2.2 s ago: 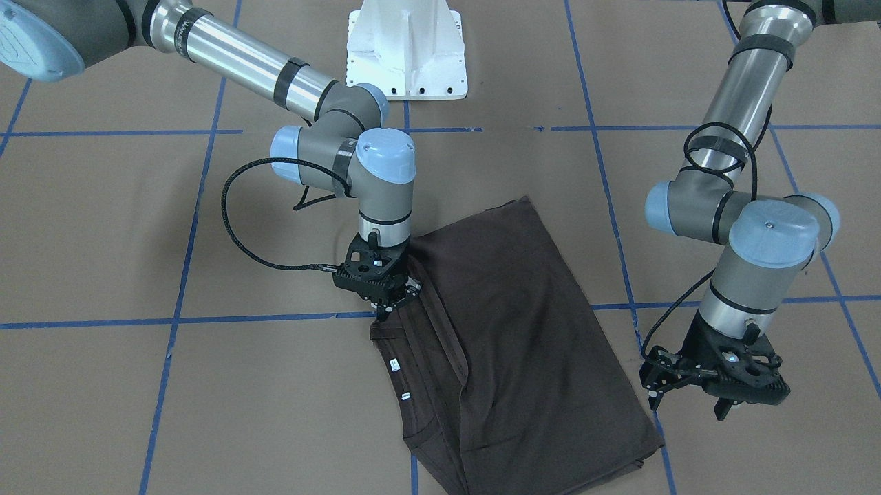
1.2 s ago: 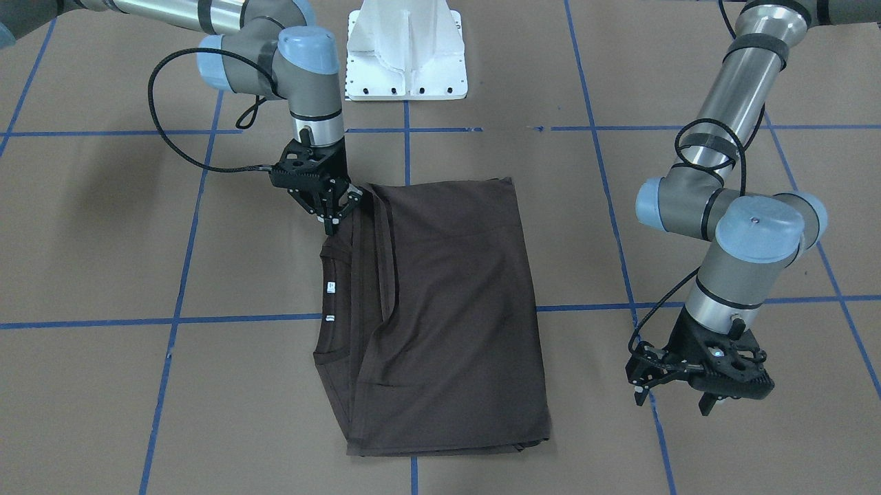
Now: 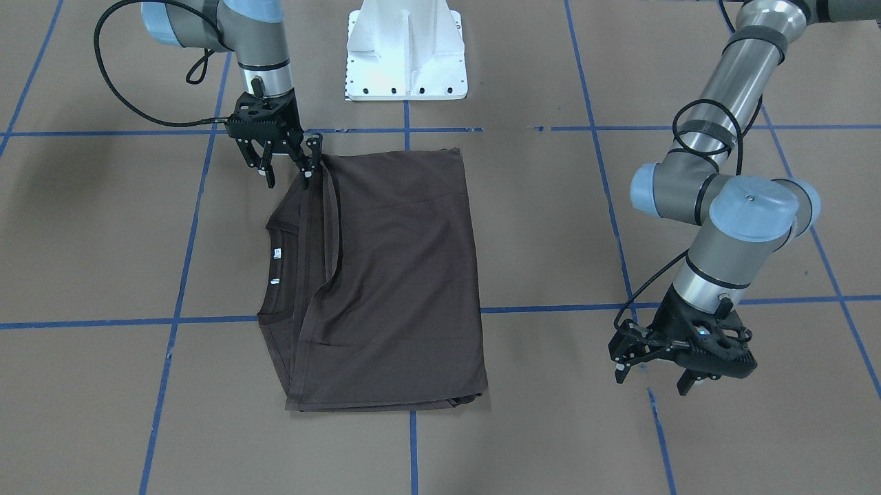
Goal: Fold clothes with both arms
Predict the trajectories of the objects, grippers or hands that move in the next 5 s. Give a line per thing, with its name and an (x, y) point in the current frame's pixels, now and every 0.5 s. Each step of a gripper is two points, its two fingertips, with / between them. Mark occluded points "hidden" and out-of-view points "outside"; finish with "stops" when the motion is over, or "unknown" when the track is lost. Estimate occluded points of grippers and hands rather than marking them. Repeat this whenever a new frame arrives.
robot's left gripper: (677, 392)/(619, 380) (668, 367)/(612, 354) (668, 353)/(614, 341) (672, 351)/(619, 339) (673, 350)/(620, 339) (673, 350)/(620, 339) (673, 350)/(621, 339) (673, 351)/(621, 339) (670, 350)/(618, 338) (666, 348)/(614, 336) (589, 280)/(544, 268)
robot's right gripper: (304, 188)/(276, 187) (341, 158)/(298, 166) (338, 156)/(318, 162) (332, 161)/(322, 164) (331, 162)/(321, 166) (333, 163)/(327, 166) (329, 167)/(328, 167) (304, 170)/(304, 170) (293, 165)/(292, 165) (309, 158)/(290, 160) (311, 148)/(268, 158)

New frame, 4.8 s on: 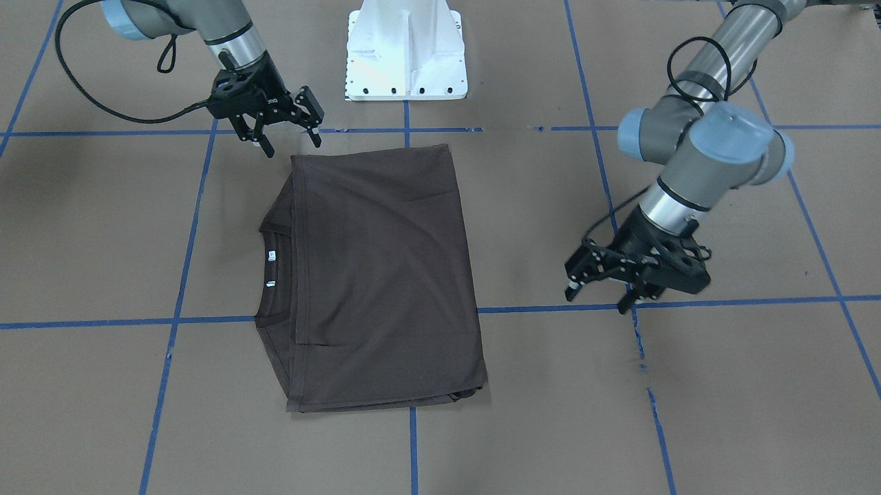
robot's left gripper: (620, 313)/(572, 301) (527, 210)/(491, 203) (471, 169)/(454, 169) (461, 155)/(443, 155) (454, 150)/(437, 151) (451, 152)/(434, 153) (444, 153)/(429, 155) (438, 155)/(436, 155) (433, 150)/(433, 150) stops
robot's right gripper: (317, 147)/(277, 156) (300, 158)/(258, 165) (293, 164)/(251, 171) (292, 165)/(250, 171) (293, 165)/(251, 171) (294, 164)/(251, 171) (294, 164)/(252, 171) (293, 167)/(251, 173) (303, 181)/(268, 175) (318, 182)/(281, 173) (320, 183)/(284, 174)

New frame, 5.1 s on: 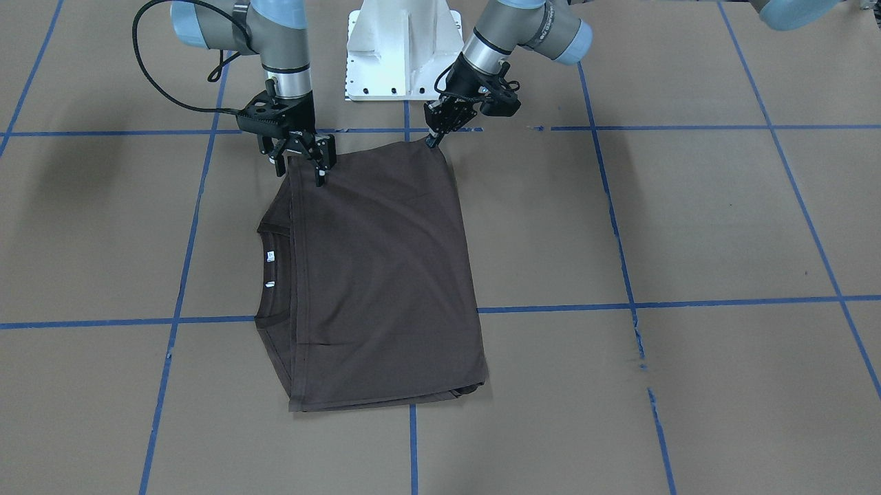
dark brown T-shirt: (374, 278) (374, 278) (374, 278) (376, 275) (382, 262) (389, 250) (395, 226) (401, 162) (405, 191) (406, 206) (407, 215)
robot's left gripper: (430, 147)/(429, 147) (429, 146)/(428, 146) (429, 145)/(428, 145) (429, 145)/(428, 145) (428, 143)/(428, 143) (430, 137)/(429, 137) (443, 89)/(442, 89) (464, 43)/(463, 42) (476, 108)/(475, 108) (485, 176)/(484, 176) (491, 221)/(490, 222)
robot's right gripper: (319, 185)/(284, 176) (319, 188)/(284, 179) (317, 191)/(284, 182) (313, 190)/(293, 184) (309, 185)/(304, 183) (310, 180)/(308, 180) (319, 146)/(318, 146) (320, 82)/(318, 82) (332, 132)/(330, 131) (336, 206)/(335, 206) (342, 242)/(340, 242)

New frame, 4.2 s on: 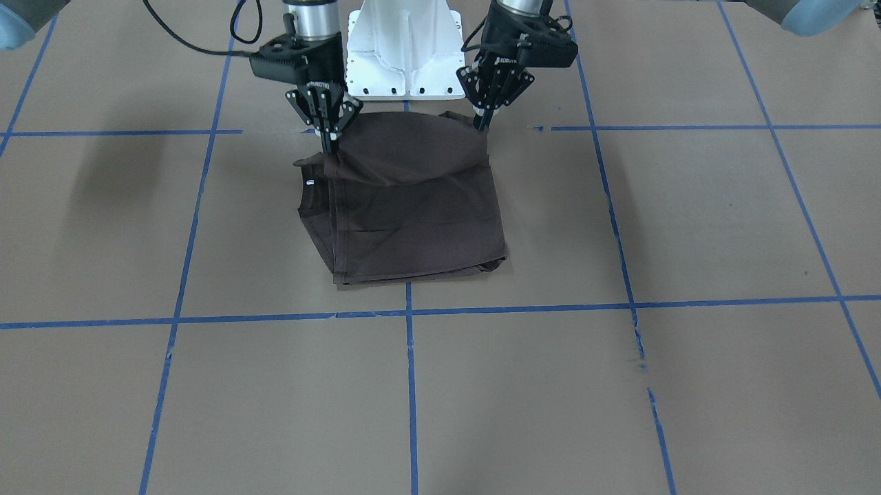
dark brown T-shirt: (406, 199) (407, 208) (407, 217) stops
robot's left gripper: (480, 130)/(479, 130) (487, 195)/(485, 195) (493, 226)/(492, 226) (514, 224)/(480, 225) (530, 220)/(482, 219) (530, 219)/(482, 217) (530, 218)/(481, 215) (528, 211)/(479, 208) stops
robot's right gripper: (332, 153)/(330, 153) (339, 224)/(337, 223) (342, 244)/(340, 243) (368, 232)/(345, 228) (399, 198)/(352, 198) (392, 206)/(346, 206) (388, 221)/(342, 219) (368, 270)/(319, 264) (358, 327)/(305, 319) (372, 283)/(319, 279) (372, 220)/(322, 218)

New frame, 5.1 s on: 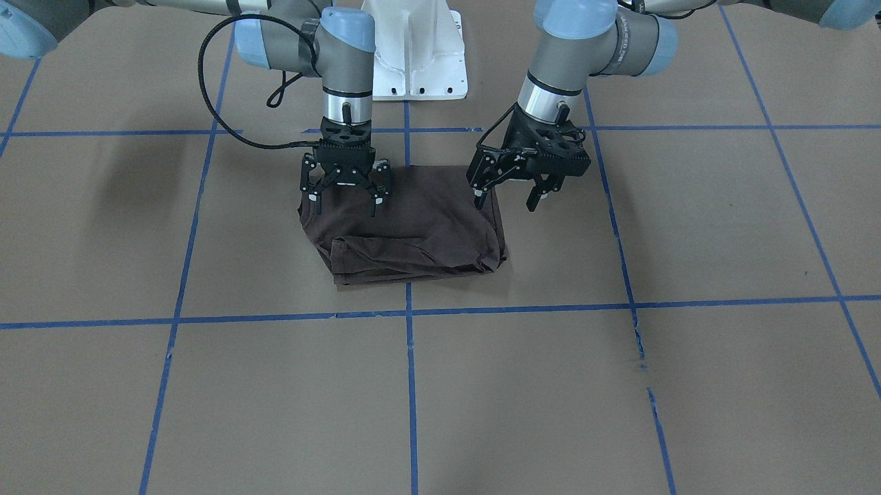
robot's left gripper: (527, 210)/(479, 207) (526, 208)/(478, 205) (526, 207)/(479, 205) (527, 207)/(479, 205) (520, 217)/(472, 217) (513, 243)/(467, 247) (522, 263)/(477, 268) (575, 290)/(526, 294) (607, 301)/(556, 302) (612, 262)/(559, 256) (737, 220)/(674, 206)
robot's right gripper: (370, 215)/(321, 213) (364, 229)/(316, 226) (354, 257)/(306, 252) (348, 321)/(297, 314) (346, 334)/(289, 330) (325, 293)/(263, 293) (316, 288)/(254, 288) (314, 289)/(252, 289) (311, 288)/(249, 288) (268, 279)/(204, 283) (104, 247)/(30, 256)

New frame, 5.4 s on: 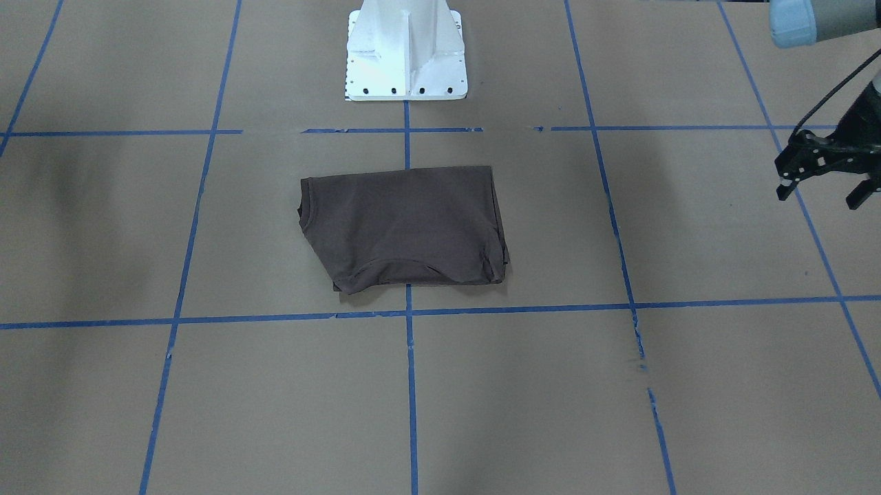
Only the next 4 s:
robot's left gripper: (843, 206)/(778, 196) outside/(867, 176) outside/(865, 150) outside/(868, 137) outside/(874, 127) outside stops

